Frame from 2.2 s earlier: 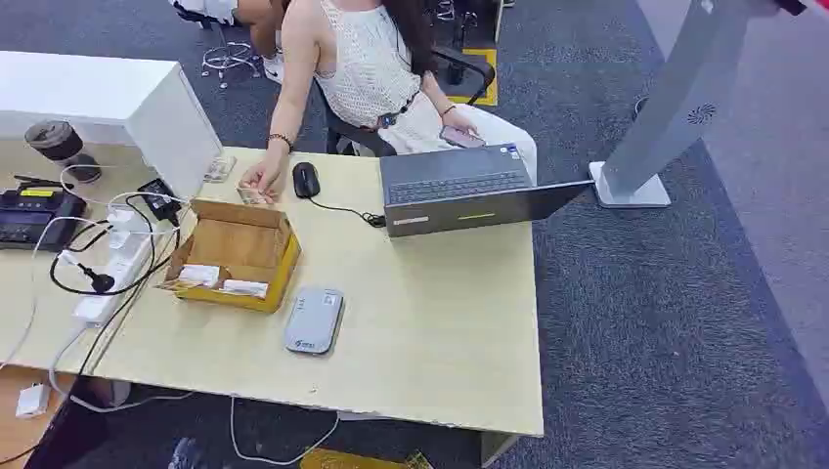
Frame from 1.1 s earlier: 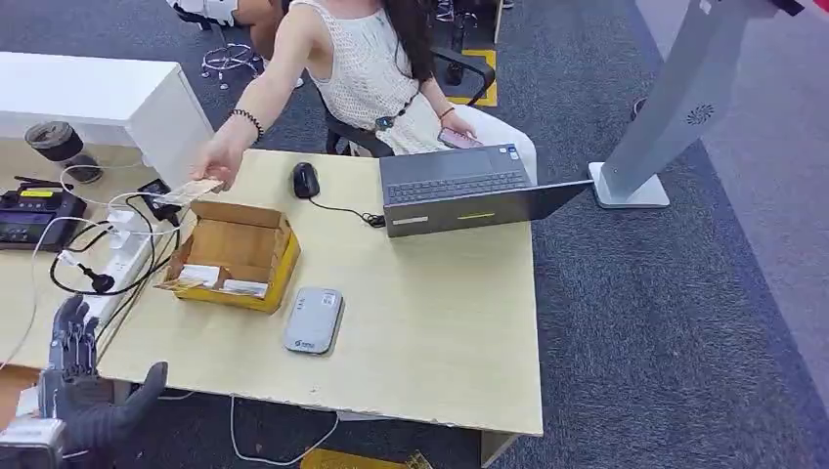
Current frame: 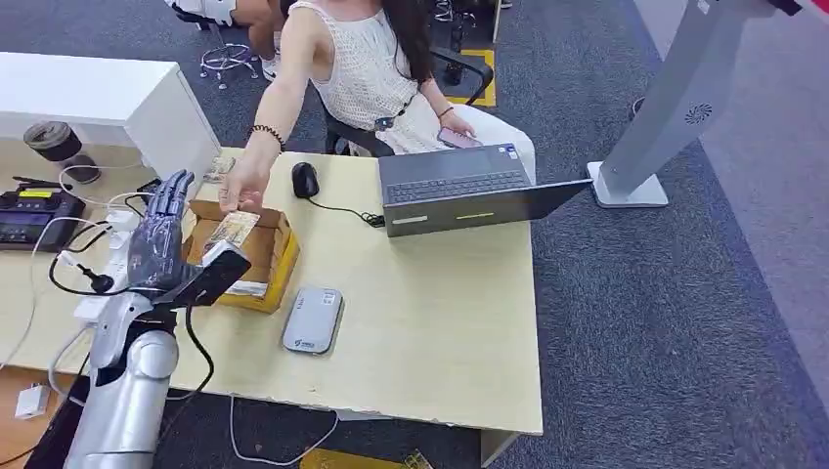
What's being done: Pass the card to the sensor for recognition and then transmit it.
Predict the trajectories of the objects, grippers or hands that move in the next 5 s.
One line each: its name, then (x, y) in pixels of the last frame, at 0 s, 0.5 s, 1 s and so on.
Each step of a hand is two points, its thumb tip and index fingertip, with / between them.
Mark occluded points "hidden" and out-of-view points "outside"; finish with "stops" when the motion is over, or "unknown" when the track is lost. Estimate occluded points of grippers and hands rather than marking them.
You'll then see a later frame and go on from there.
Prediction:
beige printed card: (232, 229) (222, 216) (214, 203) (240, 218) (288, 270) (306, 294) (294, 247) (278, 181) (268, 154) (263, 158) (261, 178)
pink smartphone: (459, 139) (459, 139) (459, 139) (455, 139) (426, 129) (403, 123) (404, 128) (420, 139) (424, 141) (421, 138) (416, 134)
robot hand: (224, 249)/(188, 172) (220, 234)/(204, 171) (215, 216)/(217, 175) (239, 224)/(239, 205) (290, 275)/(294, 254) (308, 298)/(316, 277) (297, 253)/(304, 231) (281, 189)/(289, 167) (265, 165)/(272, 141) (265, 206)/(268, 168) (276, 287)/(272, 226)
human hand on the left: (233, 210)/(223, 210) (227, 200)/(213, 200) (225, 192)/(209, 192) (298, 152)/(296, 156) (373, 119)/(379, 131) (389, 113)/(393, 130) (388, 118)/(392, 132) (333, 131)/(351, 148) (288, 141)/(293, 155) (299, 138)/(294, 151) (337, 127)/(333, 142)
human hand on the right: (473, 133)/(464, 141) (473, 133)/(464, 141) (473, 133)/(464, 141) (467, 133)/(458, 141) (434, 121)/(434, 133) (413, 115)/(412, 129) (416, 121)/(413, 133) (432, 133)/(429, 144) (437, 136)/(433, 146) (433, 133)/(430, 143) (426, 127)/(425, 138)

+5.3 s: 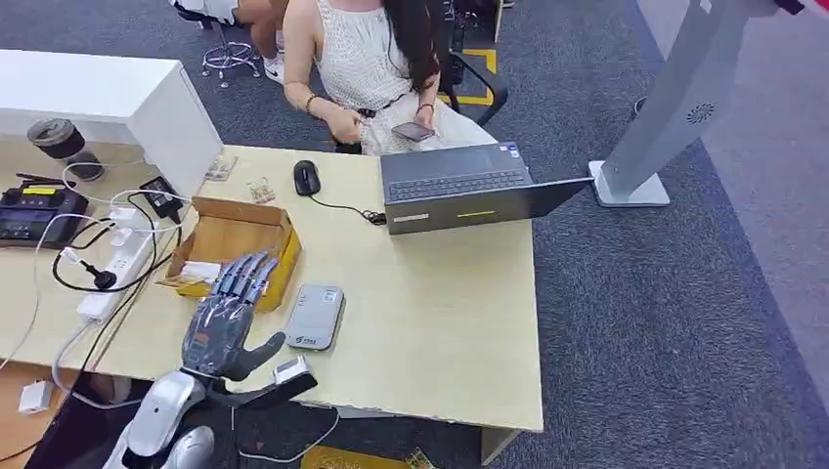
yellowish printed card: hidden hidden hidden hidden hidden hidden (237, 286) (237, 281) (239, 229) (235, 154) (236, 98)
robot hand: (282, 336)/(275, 260) (234, 327)/(216, 254) (228, 313)/(212, 242) (240, 312)/(228, 240) (243, 312)/(233, 240) (241, 306)/(235, 257) (238, 297)/(239, 276) (236, 292)/(238, 271) (237, 239)/(238, 217) (231, 165)/(232, 141) (245, 115)/(240, 70)
human hand on the left: (360, 120)/(356, 137) (386, 116)/(389, 133) (391, 116)/(394, 131) (391, 116)/(394, 131) (368, 123)/(369, 139) (323, 141)/(320, 155) (280, 160)/(272, 172) (262, 163)/(255, 186) (259, 164)/(246, 188) (248, 150)/(239, 167) (247, 118)/(238, 128)
human hand on the right: (422, 123)/(422, 135) (419, 118)/(419, 130) (417, 116)/(418, 129) (417, 118)/(418, 130) (426, 126)/(425, 138) (434, 133)/(430, 144) stops

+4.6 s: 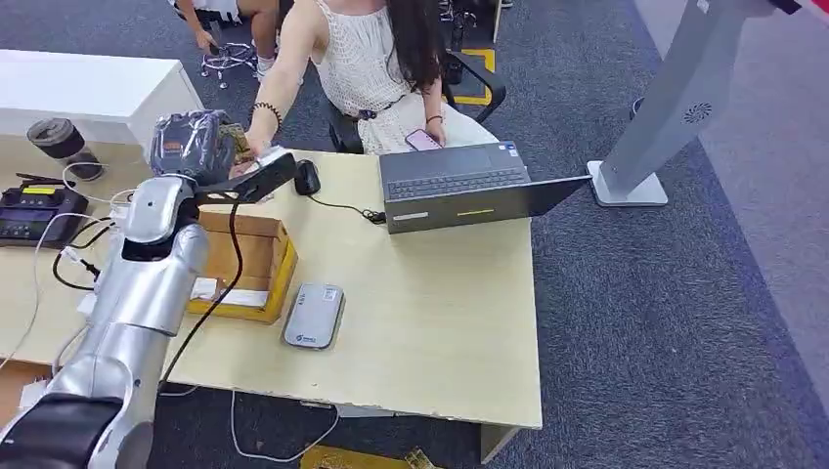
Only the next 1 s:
yellowish printed card: (233, 140) (241, 115) (264, 196)
robot hand: (229, 152)/(229, 127) (242, 130)/(234, 78) (229, 202)/(207, 118)
human hand on the left: (244, 145)/(237, 161) (252, 129)/(240, 139) (273, 185)/(250, 193)

